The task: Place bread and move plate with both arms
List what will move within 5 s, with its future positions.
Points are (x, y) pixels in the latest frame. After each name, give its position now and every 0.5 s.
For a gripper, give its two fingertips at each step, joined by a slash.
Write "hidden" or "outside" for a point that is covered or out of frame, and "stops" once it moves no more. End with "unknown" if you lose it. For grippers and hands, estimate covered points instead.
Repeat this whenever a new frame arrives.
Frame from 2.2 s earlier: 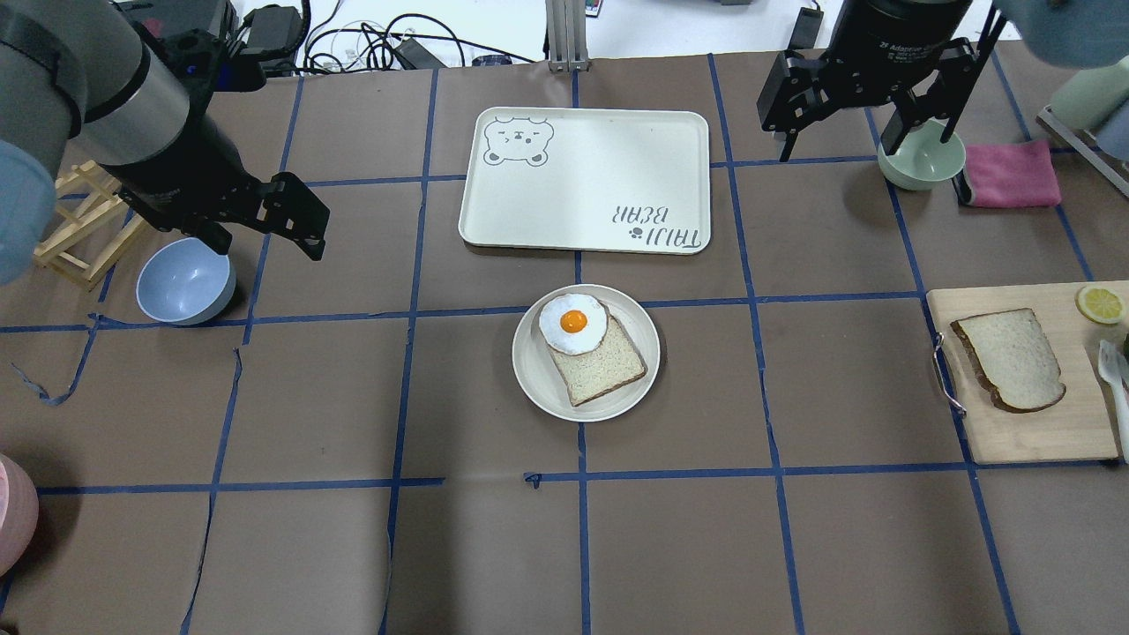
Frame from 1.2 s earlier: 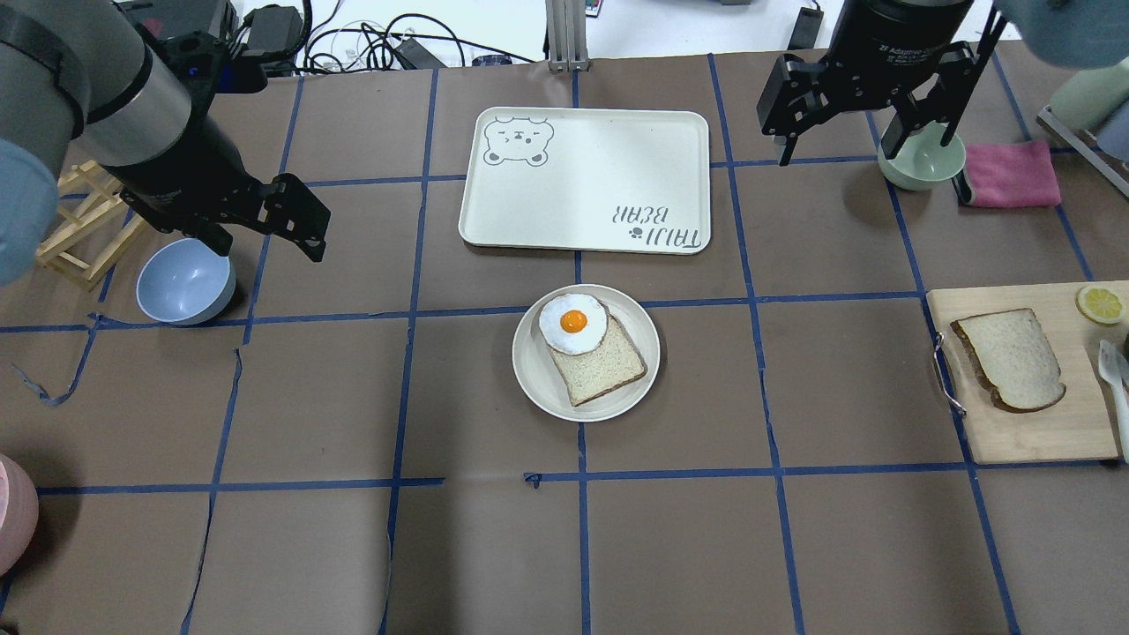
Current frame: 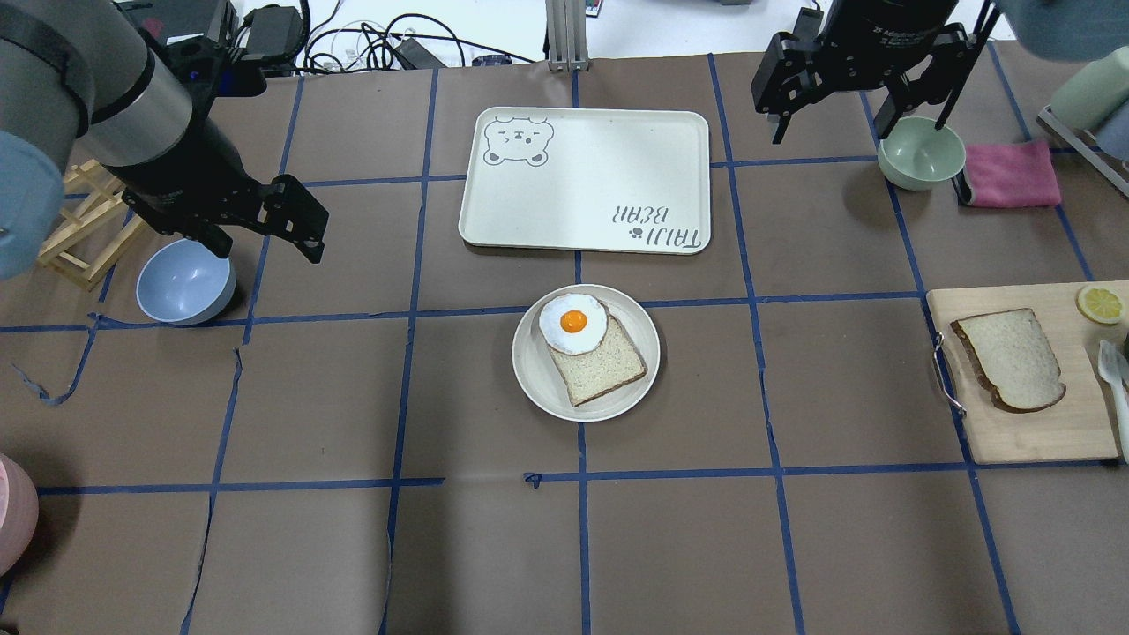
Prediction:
bread slice with dark crust: (1009, 360) (1009, 360) (1009, 360) (1009, 360) (1009, 360) (1009, 360) (1009, 360) (1009, 360) hidden hidden (1006, 264)
robot's right gripper: (778, 135)/(875, 132) (786, 156)/(881, 153) (866, 234)/(953, 226) (943, 294)/(1013, 278) (961, 359)/(1008, 344) (972, 376)/(1009, 361) (971, 377)/(1004, 363) (975, 375)/(1003, 363) (997, 372)/(1000, 371) (1013, 336)/(1016, 335) (1005, 262)/(1006, 261)

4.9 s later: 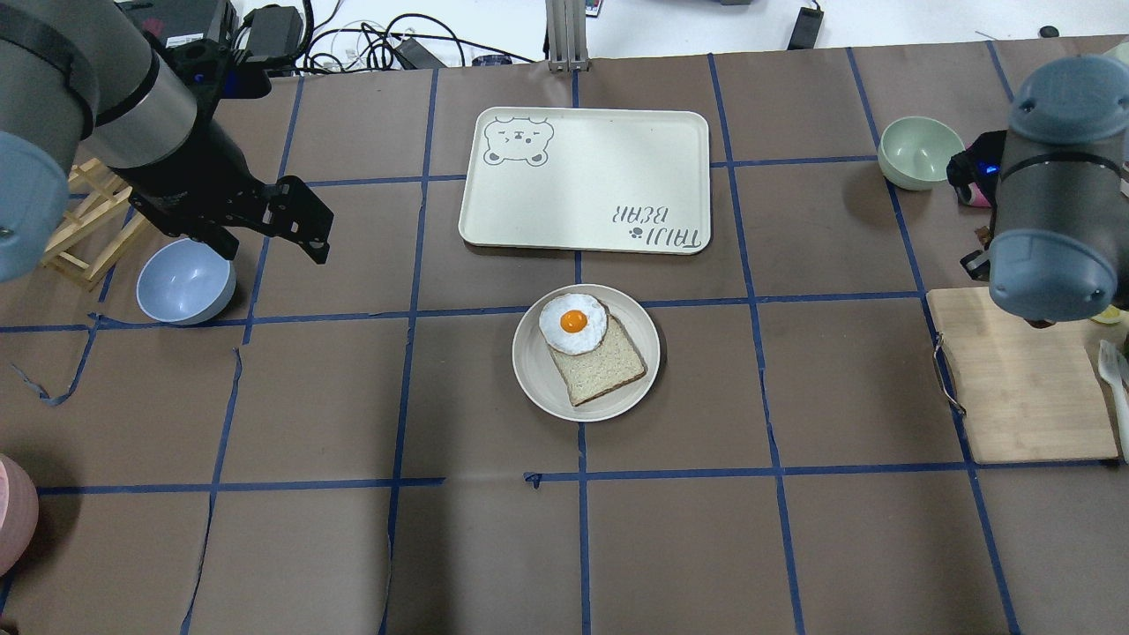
bread slice with dark crust: (1030, 277) (907, 227) (728, 252) (628, 318) (609, 332) (599, 336) stops
robot's left gripper: (238, 254)/(321, 256) (237, 254)/(321, 257) (233, 254)/(317, 257) (232, 254)/(316, 257) (232, 254)/(316, 257) (231, 253)/(315, 257) (233, 254)/(317, 257) (241, 264)/(323, 266) (244, 269)/(326, 270) (261, 291)/(338, 291) (308, 312)/(381, 301)
robot's right gripper: (1015, 278)/(1017, 278) (893, 209)/(895, 208) (707, 241)/(708, 241) (605, 309)/(607, 309) (586, 331)/(588, 330) (580, 332)/(581, 332) (532, 310)/(574, 309) (618, 256)/(697, 252) (693, 205)/(783, 200) (750, 167)/(843, 161) (772, 136)/(869, 130)

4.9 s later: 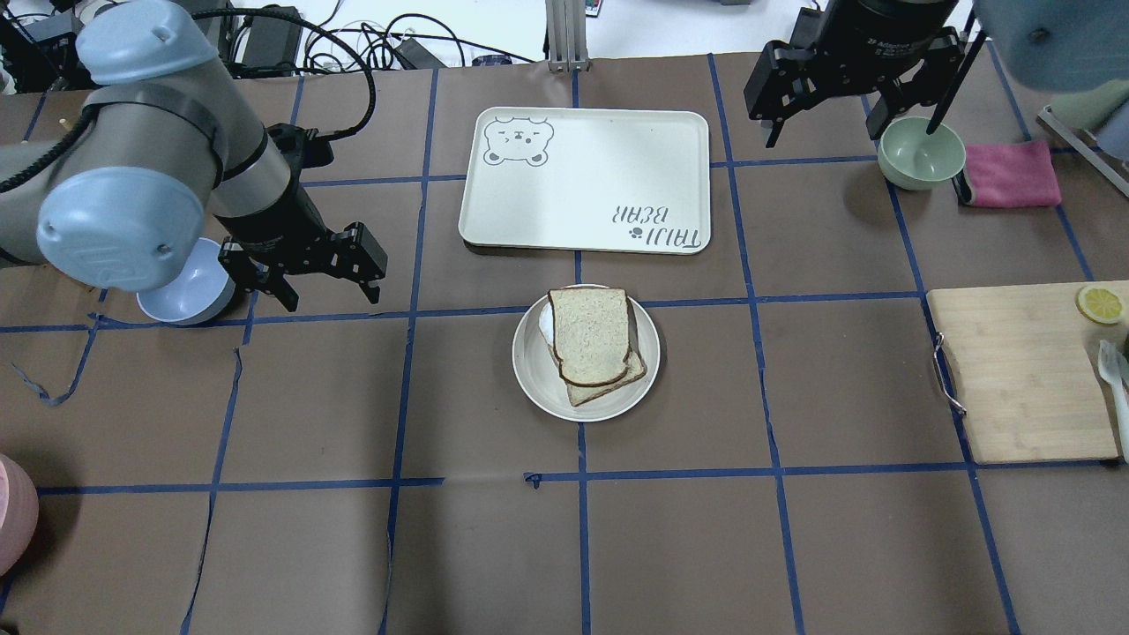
bread slice with dark crust: (591, 335) (591, 335) (591, 335) (591, 335) (591, 335) (595, 332) (585, 315) (565, 280) (558, 224) (572, 176) (581, 157)
round white plate: (586, 353) (586, 353) (586, 353) (586, 353) (586, 353) (590, 350) (578, 332) (552, 301) (542, 242) (555, 193) (566, 173)
square pale bread slice: (593, 356) (593, 356) (593, 356) (593, 356) (593, 356) (597, 353) (586, 336) (561, 304) (552, 245) (567, 197) (577, 177)
fried egg: (573, 323) (573, 323) (573, 323) (573, 323) (573, 323) (578, 320) (567, 304) (544, 270) (538, 212) (552, 165) (563, 147)
robot's left gripper: (296, 306)/(370, 299) (356, 329)/(424, 309) (422, 345)/(485, 325) (473, 362)/(525, 341) (502, 377)/(539, 360) (525, 377)/(532, 373) (512, 354)/(516, 352) (479, 316)/(482, 315) (470, 251)/(473, 250) (487, 195)/(489, 194) (501, 175)/(503, 174)

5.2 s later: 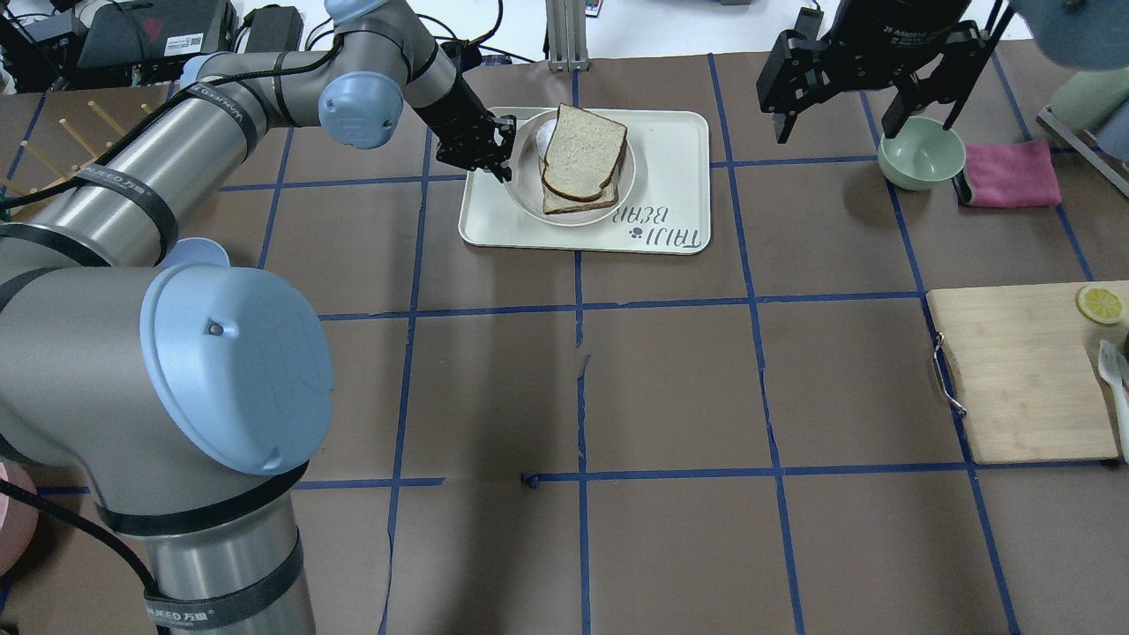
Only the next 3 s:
robot's left gripper: (503, 176)/(506, 175) (498, 177)/(513, 172) (429, 143)/(485, 128) (318, 120)/(389, 114) (244, 156)/(330, 147) (228, 203)/(318, 187) (230, 244)/(322, 232)

